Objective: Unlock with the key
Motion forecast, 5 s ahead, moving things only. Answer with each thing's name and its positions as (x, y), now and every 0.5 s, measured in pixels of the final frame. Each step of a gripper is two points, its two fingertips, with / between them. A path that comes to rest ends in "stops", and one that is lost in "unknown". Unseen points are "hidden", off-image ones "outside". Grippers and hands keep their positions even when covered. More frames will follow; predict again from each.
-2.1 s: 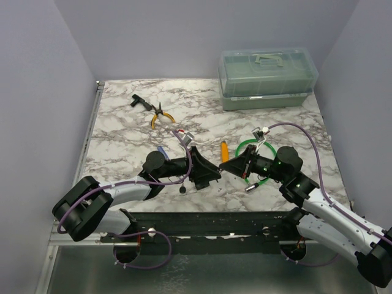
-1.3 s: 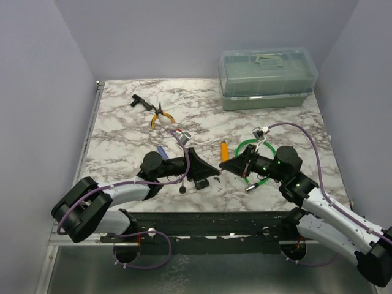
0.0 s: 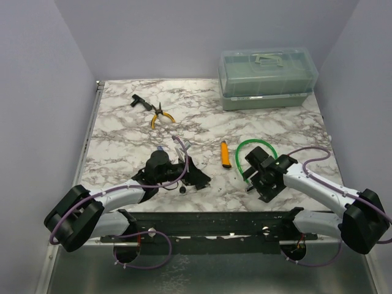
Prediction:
green cable lock: (256, 164) (256, 164) (255, 163) (251, 161) (244, 153) (238, 150) (234, 153) (233, 153) stops
small silver keys: (209, 182) (208, 183) (210, 186) (213, 189) (224, 189) (227, 187) stops
robot's left gripper: (210, 178)/(210, 178) (208, 179)/(208, 179) (210, 181)/(210, 181) (213, 186)/(213, 186) (226, 186)/(226, 186) (227, 187)/(227, 187) (229, 184)/(229, 184) stops
robot's right gripper: (247, 180)/(260, 197) (254, 179)/(264, 194) (255, 181)/(261, 189) (255, 182)/(256, 183) (251, 172)/(252, 173) (245, 169)/(246, 170) (242, 171)/(244, 173) (242, 172)/(243, 173) stops

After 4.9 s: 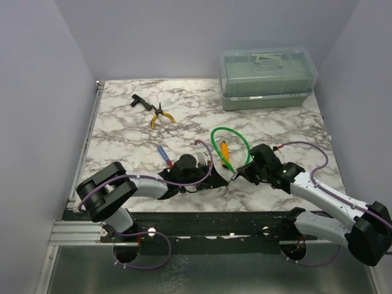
green cable lock: (230, 153) (230, 153) (231, 152) (233, 152) (237, 151) (238, 151) (239, 150) (238, 150) (235, 154) (233, 156) (230, 150)
small silver keys: (228, 186) (228, 186) (230, 183) (231, 182) (232, 180) (233, 178) hidden hidden hidden (227, 183) (228, 181)
robot's left gripper: (228, 183)/(228, 183) (228, 183)/(228, 183) (230, 180)/(230, 180) (230, 179)/(230, 179) (231, 177)/(231, 177) (232, 175)/(232, 175) (232, 174)/(232, 174) (231, 173)/(231, 173) (224, 166)/(233, 179) (212, 169)/(225, 179) (220, 176)/(226, 179)

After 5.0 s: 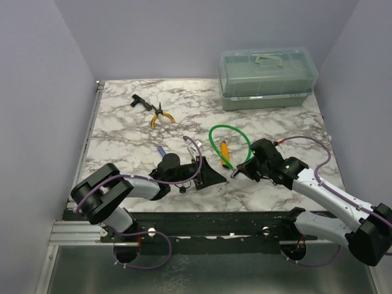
green cable lock: (230, 150) (228, 143) (226, 142) (223, 141) (221, 141) (220, 141) (221, 142) (219, 146) (219, 150) (218, 148) (217, 146)
robot's left gripper: (221, 177)/(226, 179) (226, 182)/(229, 181) (225, 178)/(226, 176) (225, 177)/(226, 176) (226, 177)/(227, 175) (226, 176)/(227, 175) (226, 175)/(227, 174) (220, 174)/(226, 174) (207, 167)/(218, 171) (198, 164)/(211, 165) (207, 158)/(218, 158)
robot's right gripper: (240, 168)/(241, 170) (238, 163)/(239, 164) (238, 164)/(239, 165) (235, 161)/(236, 163) (232, 162)/(234, 163) (232, 162)/(233, 164) (232, 161)/(234, 163) (233, 163)/(234, 165) (235, 167)/(236, 168) (231, 166)/(232, 167) (229, 165)/(230, 166)

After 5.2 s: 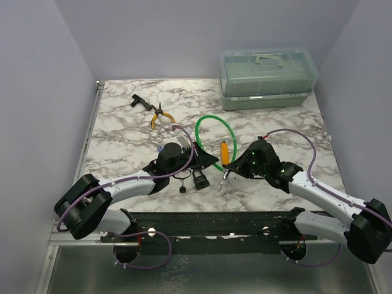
green cable lock: (216, 145) (216, 146) (217, 146) (222, 144) (228, 141) (229, 139) stops
small silver keys: (221, 184) (223, 184) (229, 184) (240, 181) (245, 175) (248, 168) (249, 162) (247, 163) (246, 163) hidden hidden
robot's left gripper: (216, 158)/(217, 158) (215, 156)/(216, 156) (206, 156)/(207, 156) (202, 149)/(203, 149) (202, 141)/(204, 140) (195, 134)/(201, 132) (191, 125)/(201, 122) (170, 121)/(188, 118) (131, 133)/(154, 128) (133, 139)/(155, 134) (135, 139)/(156, 135)
robot's right gripper: (229, 167)/(230, 168) (230, 168)/(231, 169) (241, 170)/(242, 171) (251, 166)/(253, 167) (256, 159)/(257, 160) (256, 153)/(258, 154) (256, 142)/(269, 150) (259, 128)/(278, 139) (254, 126)/(274, 134) (232, 145)/(250, 151) (199, 169)/(219, 170)

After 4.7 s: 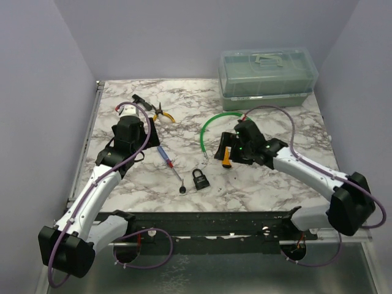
black padlock: (200, 180) (200, 180) (200, 180) (198, 174) (198, 168) (198, 166) hidden hidden hidden hidden hidden
robot's left gripper: (134, 139)/(155, 135) (136, 139)/(158, 135) (139, 139)/(160, 136) (140, 139)/(160, 136) (142, 140)/(162, 137) (142, 141)/(162, 138) (136, 139)/(157, 136) (131, 138)/(152, 133) stops
robot's right gripper: (217, 156)/(236, 159) (193, 175)/(214, 174) (195, 182)/(210, 180) (195, 178)/(206, 176) (192, 166)/(208, 164) (188, 159)/(208, 159) (175, 179)/(197, 179) (177, 186)/(195, 186) (180, 188)/(191, 188) (182, 189)/(188, 188) (183, 189)/(188, 188)

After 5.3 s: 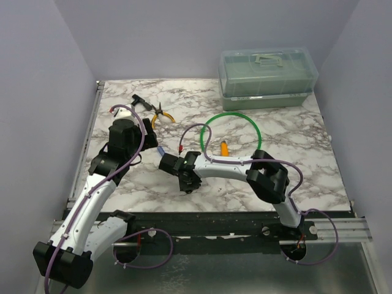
black-headed key: (188, 188) hidden hidden (188, 155) (187, 153) (187, 151) (187, 148) (188, 142) (190, 143) (191, 146) (192, 148)
robot's left gripper: (134, 138)/(155, 134) (149, 137)/(168, 136) (174, 143)/(185, 141) (185, 143)/(191, 142) (189, 144)/(191, 143) (189, 143)/(189, 143) (186, 136)/(186, 136) (187, 132)/(187, 132) (188, 131)/(188, 131) (189, 134)/(189, 134) (192, 138)/(192, 138)
robot's right gripper: (187, 190)/(192, 189) (196, 185)/(201, 185) (194, 166)/(199, 165) (189, 158)/(194, 158) (187, 155)/(192, 154) (179, 153)/(201, 151) (202, 148)/(214, 148) (196, 152)/(197, 150) (192, 148)/(193, 147) (188, 147)/(189, 146) (188, 152)/(189, 151)

